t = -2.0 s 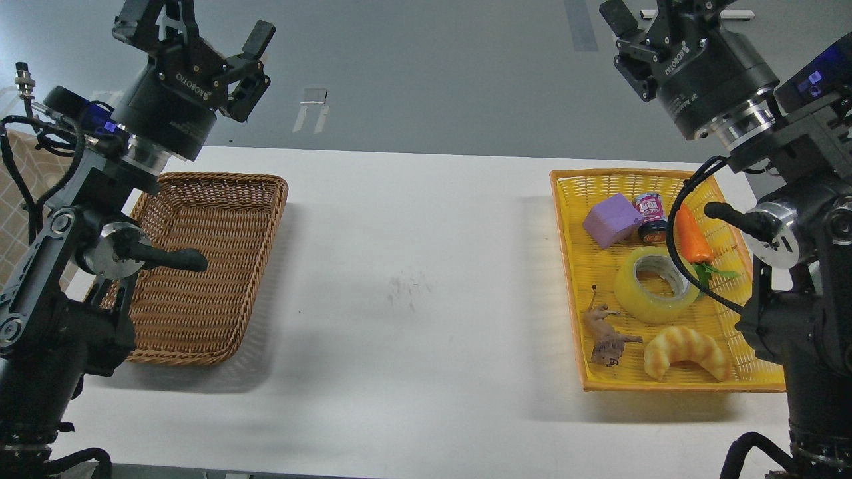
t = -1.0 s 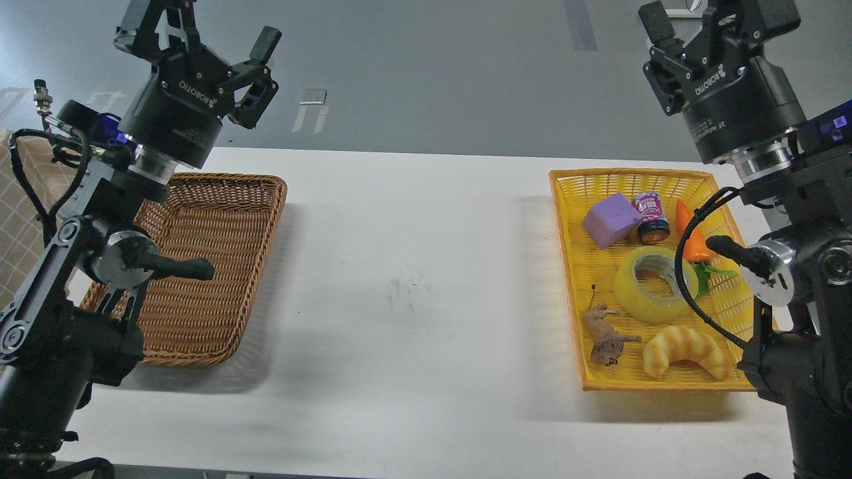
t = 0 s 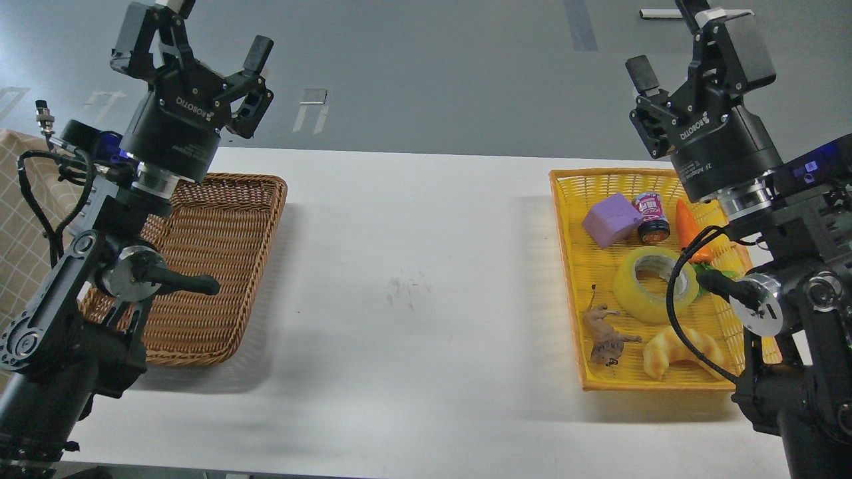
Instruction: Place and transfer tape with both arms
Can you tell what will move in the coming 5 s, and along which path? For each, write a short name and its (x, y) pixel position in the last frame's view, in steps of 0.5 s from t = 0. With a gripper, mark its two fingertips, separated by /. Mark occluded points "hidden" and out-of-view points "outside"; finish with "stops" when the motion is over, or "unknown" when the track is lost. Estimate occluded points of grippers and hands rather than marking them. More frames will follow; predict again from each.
robot's left gripper: outside/(258, 33) outside/(259, 42) outside/(281, 47) (259, 3)/(310, 61) (265, 12)/(313, 69) (264, 16)/(311, 72) (264, 17)/(312, 73) (266, 18)/(312, 74) (267, 21)/(313, 76) stops
robot's right gripper: outside/(639, 52) outside/(633, 49) outside/(631, 53) outside/(634, 54) (658, 2)/(612, 63) (651, 9)/(605, 70) (650, 8)/(605, 69) (654, 7)/(622, 65) (668, 93)/(692, 123) (722, 94)/(718, 134) outside/(815, 106)

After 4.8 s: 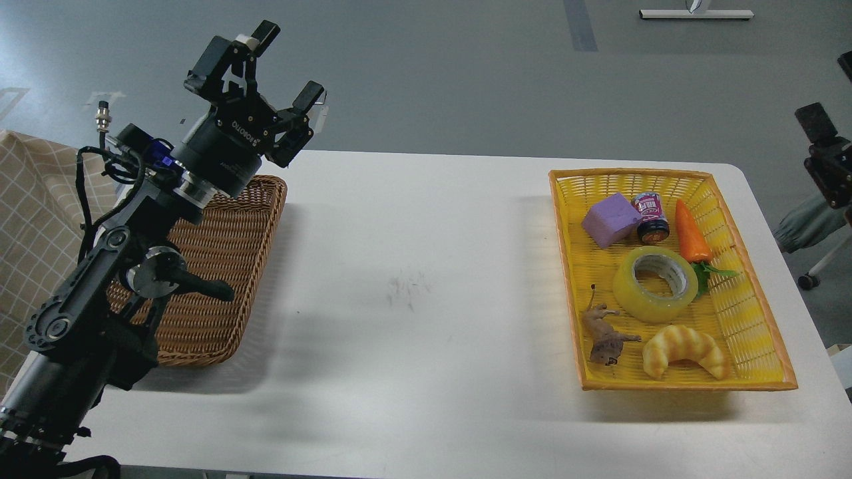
yellow tape roll: (656, 283) (656, 283) (656, 283) (656, 283) (656, 283) (655, 284) (655, 285) (655, 285) (642, 260) (607, 195) (569, 133)
robot's left gripper: (270, 25)/(313, 81) (263, 23)/(306, 79) (264, 28)/(307, 83) (262, 33)/(305, 87) (258, 31)/(301, 86) (258, 34)/(301, 89) (257, 34)/(299, 89) stops
robot's right gripper: (844, 54)/(800, 106) (805, 100)/(802, 142) (687, 210)/(745, 214) (650, 240)/(704, 239) (661, 259)/(712, 262) (664, 269)/(703, 272) (663, 266)/(700, 269) (665, 268)/(692, 270) (677, 268)/(680, 268) (691, 222)/(691, 222) (603, 117)/(603, 117)

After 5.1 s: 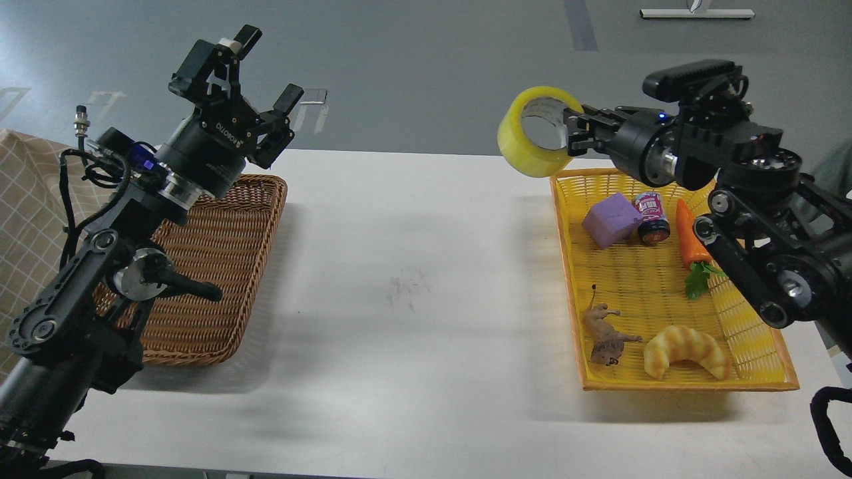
yellow tape roll: (541, 132) (436, 240) (428, 269) (424, 282) (431, 290) stops
robot's left gripper: (252, 30)/(294, 84) (246, 24)/(288, 79) (243, 26)/(285, 80) (240, 25)/(283, 80) (237, 25)/(280, 80) (235, 26)/(277, 81) (230, 22)/(275, 77) (216, 16)/(270, 72) (226, 3)/(267, 59) (385, 101)/(351, 113) (398, 229)/(362, 203)
robot's right gripper: (565, 115)/(565, 115) (458, 218)/(458, 218) (446, 254)/(446, 253) (436, 264)/(452, 258) (422, 272)/(457, 256) (454, 176)/(504, 167) (526, 35)/(551, 73) outside/(575, 34) outside/(585, 30) outside/(586, 36) outside/(585, 23)

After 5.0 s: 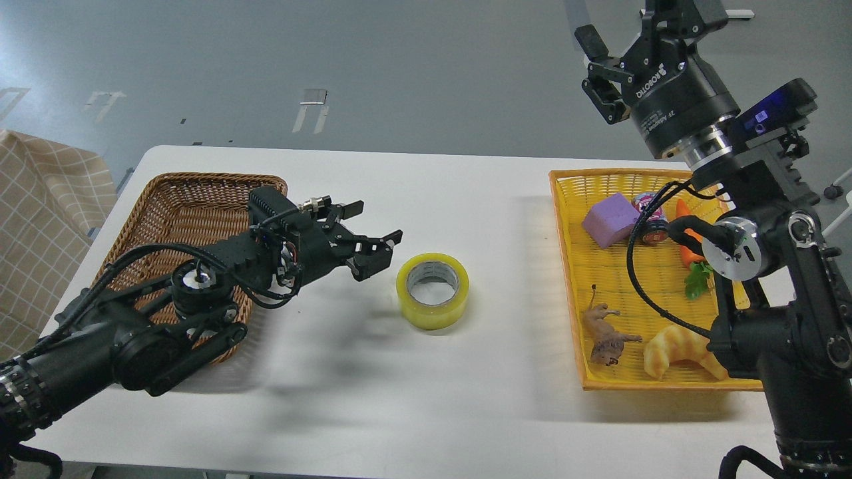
yellow tape roll: (433, 291) (433, 291) (433, 291) (432, 292) (430, 293) (397, 278) (316, 243) (235, 208) (179, 213) (176, 229) (182, 234)
robot's left gripper: (399, 232)/(363, 206) (422, 249)/(387, 223) (430, 269)/(397, 242) (433, 271)/(411, 253) (423, 269)/(415, 263) (421, 256)/(414, 250) (372, 167)/(364, 161) (233, 150)/(224, 143) (147, 190)/(134, 184) (150, 215)/(132, 210) (176, 158)/(130, 157)
robot's right gripper: outside/(585, 23) outside/(584, 11) outside/(585, 12) outside/(586, 24) outside/(587, 39) outside/(588, 40) outside/(587, 42) outside/(584, 50) stops

